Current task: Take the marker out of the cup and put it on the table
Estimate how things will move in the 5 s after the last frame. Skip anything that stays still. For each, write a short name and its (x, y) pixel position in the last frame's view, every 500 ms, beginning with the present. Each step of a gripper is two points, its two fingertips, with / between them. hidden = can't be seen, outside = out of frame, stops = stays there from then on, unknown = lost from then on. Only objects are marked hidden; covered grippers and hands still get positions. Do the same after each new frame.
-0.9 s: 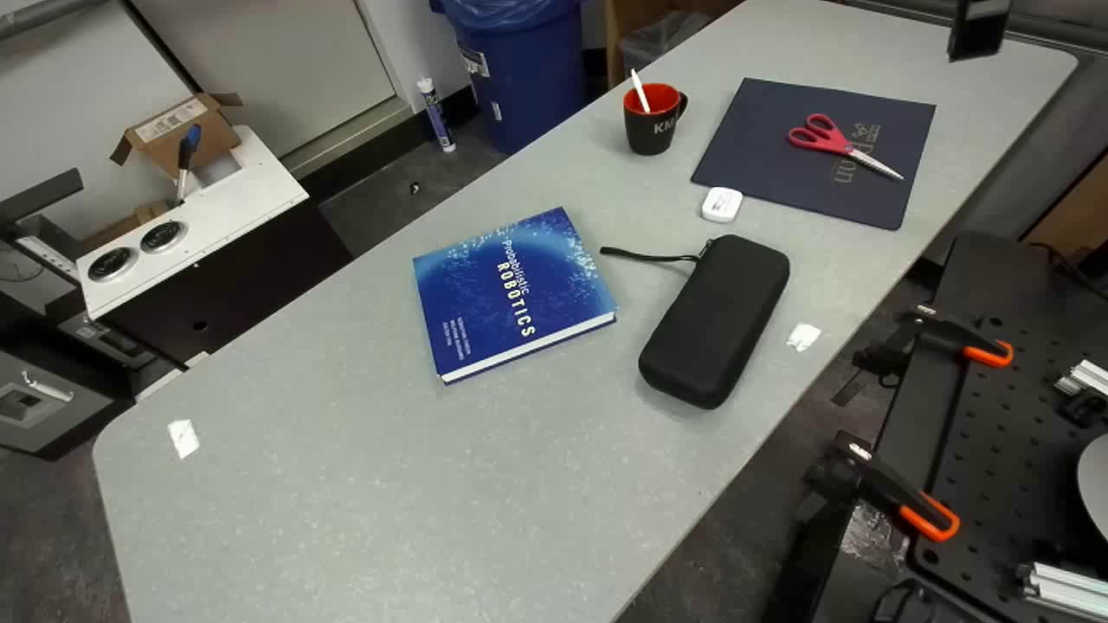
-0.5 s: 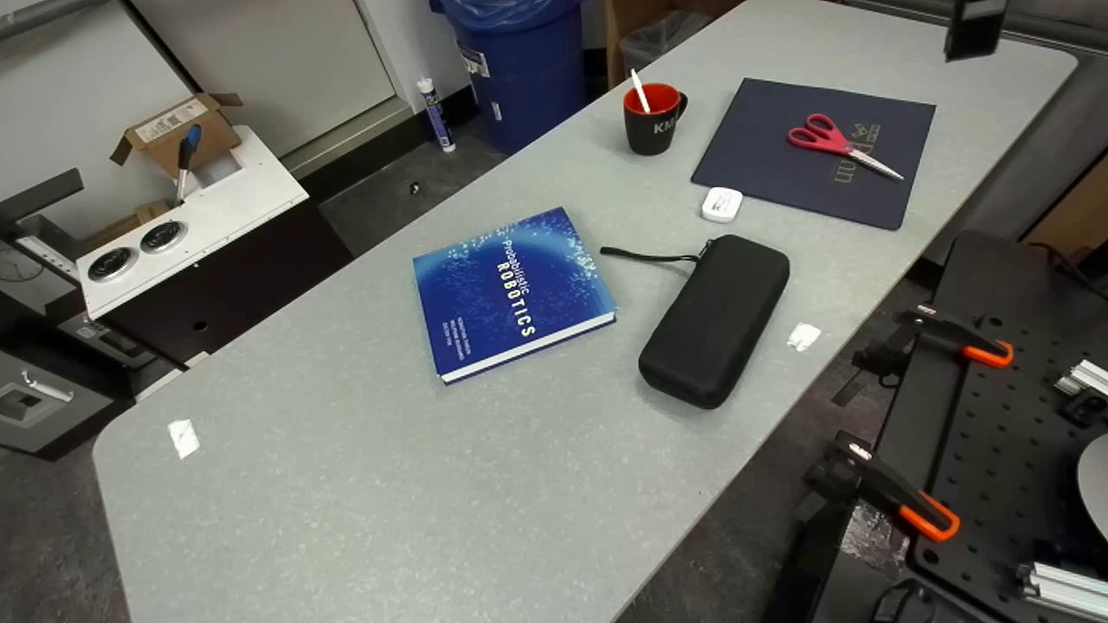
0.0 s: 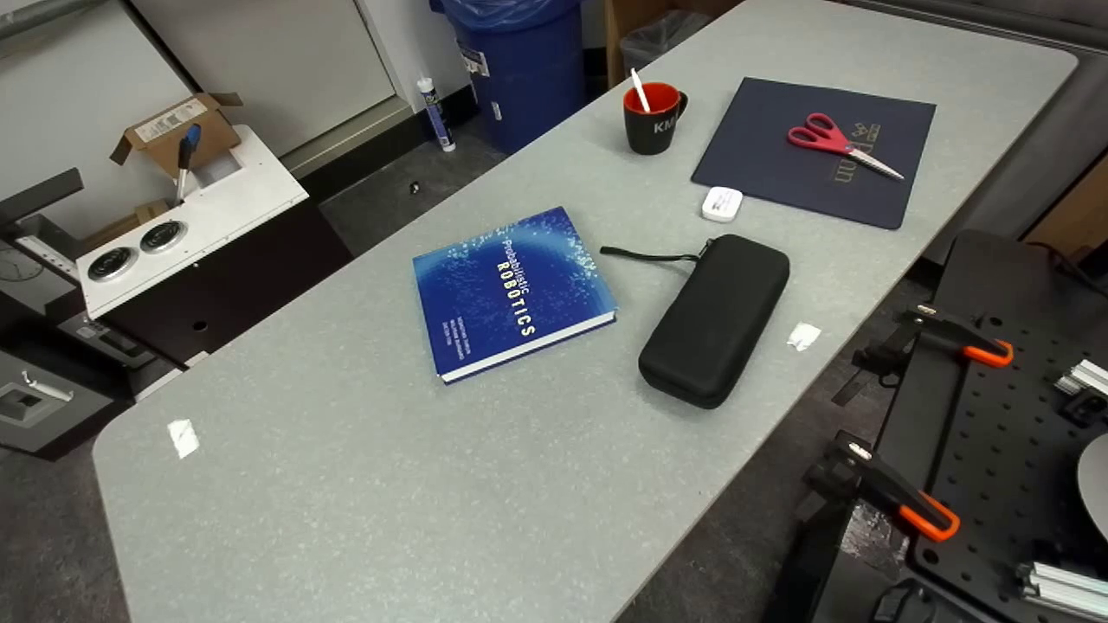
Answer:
robot gripper: outside outside outside outside (637, 73)/(694, 43) (631, 80)/(687, 50) (621, 89)/(675, 61) (613, 97)/(657, 74) (622, 91)/(645, 78) (629, 85)/(637, 79) (619, 96)/(628, 89)

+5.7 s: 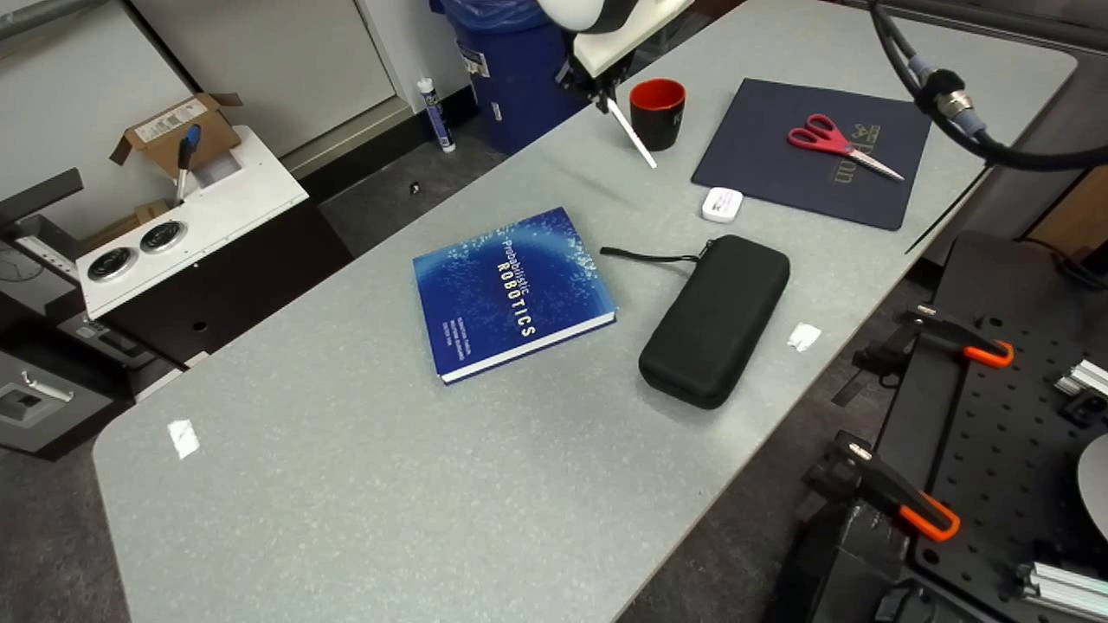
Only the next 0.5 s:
white marker: (630, 132) (624, 170)
robot gripper: (604, 113)/(615, 104) (594, 146)/(607, 135)

